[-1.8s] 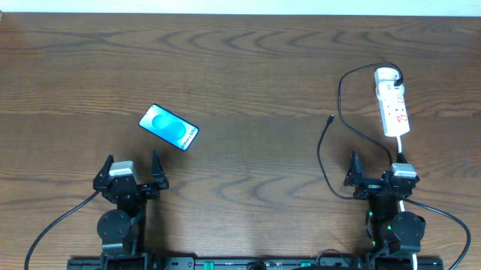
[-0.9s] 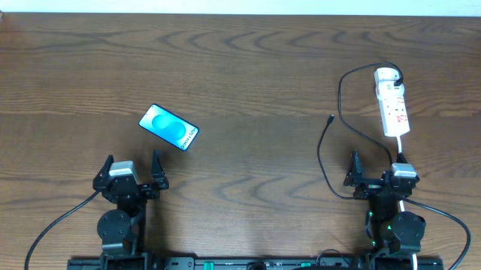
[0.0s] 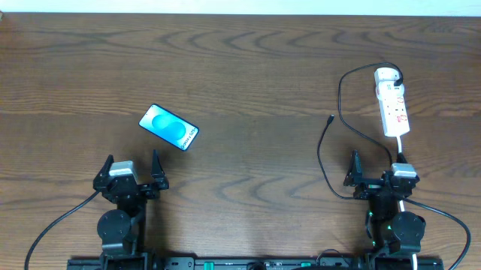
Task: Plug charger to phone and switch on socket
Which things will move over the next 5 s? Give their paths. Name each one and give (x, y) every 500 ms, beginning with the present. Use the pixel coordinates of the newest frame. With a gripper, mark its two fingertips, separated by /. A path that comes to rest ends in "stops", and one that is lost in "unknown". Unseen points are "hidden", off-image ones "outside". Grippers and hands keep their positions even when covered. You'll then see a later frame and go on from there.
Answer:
robot's left gripper: (114, 156)/(154, 152) (115, 156)/(154, 151) (120, 155)/(159, 150) (106, 146)/(148, 141) (101, 129)/(144, 123) (101, 128)/(144, 121) (100, 127)/(143, 120) (95, 102)/(139, 94) (108, 103)/(149, 96) (115, 108)/(154, 101) (109, 115)/(144, 96)

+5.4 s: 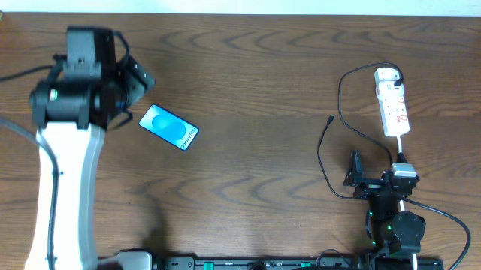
robot's left gripper: (106, 107)/(140, 77) (115, 104)/(146, 75) (126, 111)/(154, 84) (148, 124)/(172, 99) (156, 130)/(178, 105) (153, 129)/(175, 105) (155, 132)/(175, 107) (156, 139)/(176, 114) (160, 137)/(175, 116) (162, 137)/(176, 118) (164, 146)/(184, 121)

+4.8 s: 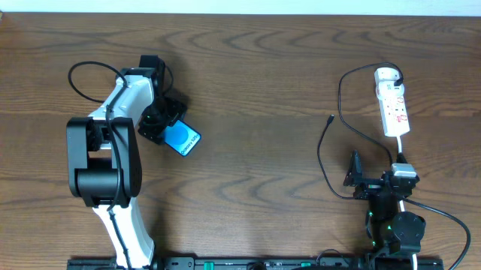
blue-screen smartphone: (172, 130) (173, 131) (173, 132) (182, 130) (198, 128) (216, 127) (235, 125) (241, 124) stops
robot's left gripper: (163, 141)/(179, 120) (166, 145)/(183, 122) (167, 142)/(182, 124) (168, 134)/(186, 116) (204, 138)/(221, 120) (227, 136)/(242, 116) (232, 135)/(245, 115) (235, 134)/(247, 112) stops

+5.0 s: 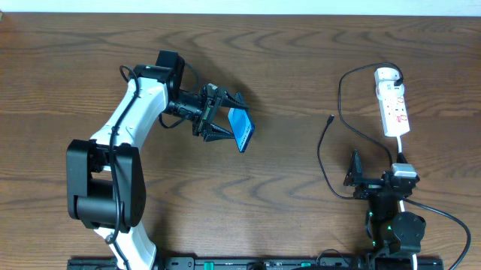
blue-screen smartphone: (241, 122) (241, 122) (241, 121) (241, 121) (241, 121) (241, 121) (241, 121) (241, 121) (241, 121) (257, 112) (249, 101)
robot's left gripper: (236, 133)/(247, 109) (236, 132)/(247, 109) (236, 132)/(247, 108) (236, 130)/(247, 107) (236, 130)/(247, 107) (237, 130)/(247, 106) (237, 130)/(247, 106) (237, 130)/(247, 106) (236, 131)/(247, 107) (227, 123)/(239, 91) (165, 141)/(197, 133)
robot's right gripper: (356, 152)/(397, 154) (339, 155)/(354, 157) (355, 145)/(378, 145) (304, 109)/(339, 105) (231, 138)/(264, 125) (230, 129)/(267, 133) (233, 124)/(253, 128) (237, 127)/(245, 129) (243, 129)/(243, 129) (257, 126)/(257, 126) (254, 93)/(254, 93)

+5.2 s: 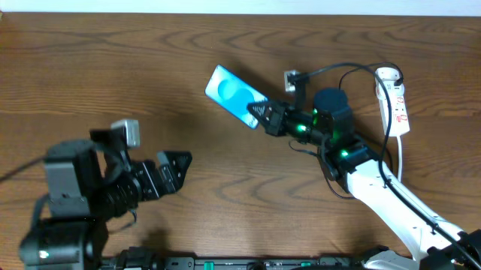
blue-screen smartphone: (237, 97) (253, 115) (250, 118) (239, 121) (235, 121) (230, 122) (226, 125) (223, 127) (221, 129) (219, 128) (225, 120)
robot's left gripper: (156, 164)/(189, 157) (185, 133)/(195, 116) (225, 124)/(225, 102) (228, 124)/(223, 99) (230, 125)/(226, 103) (230, 121)/(227, 107) (230, 122)/(228, 112) (229, 119)/(228, 117) (227, 118)/(227, 117) (224, 124)/(224, 123) (225, 102)/(225, 101)
robot's right gripper: (250, 109)/(250, 109) (267, 122)/(267, 122) (261, 124)/(261, 124) (248, 128)/(248, 128) (242, 130)/(242, 130) (240, 129)/(240, 129) (235, 137)/(235, 137) (235, 138)/(235, 138) (234, 135)/(238, 142) (274, 118)/(295, 118) (339, 127)/(364, 136)

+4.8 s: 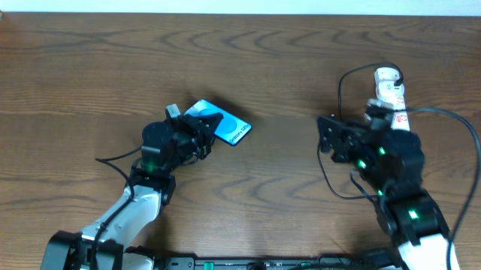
blue-screen smartphone: (217, 122) (237, 117) (240, 124) (244, 131) (244, 131) (243, 130) (241, 114) stops
black charger cable: (357, 132) (357, 132) (357, 132) (357, 132) (357, 132) (351, 130) (339, 149) (329, 151) (328, 148) stops
robot's left gripper: (221, 114)/(221, 113) (241, 110)/(241, 110) (250, 125)/(250, 124) (250, 125)/(250, 125) (250, 126)/(250, 125) (249, 125)/(249, 124) (247, 108)/(248, 107) stops
robot's right gripper: (323, 120)/(349, 124) (332, 131)/(358, 145) (315, 128)/(338, 138) (316, 125)/(328, 129) (321, 131)/(321, 131) (305, 123)/(305, 123) (289, 179)/(289, 179) (269, 186)/(269, 186) (266, 176)/(266, 176) (262, 169)/(262, 169) (260, 171)/(260, 171)

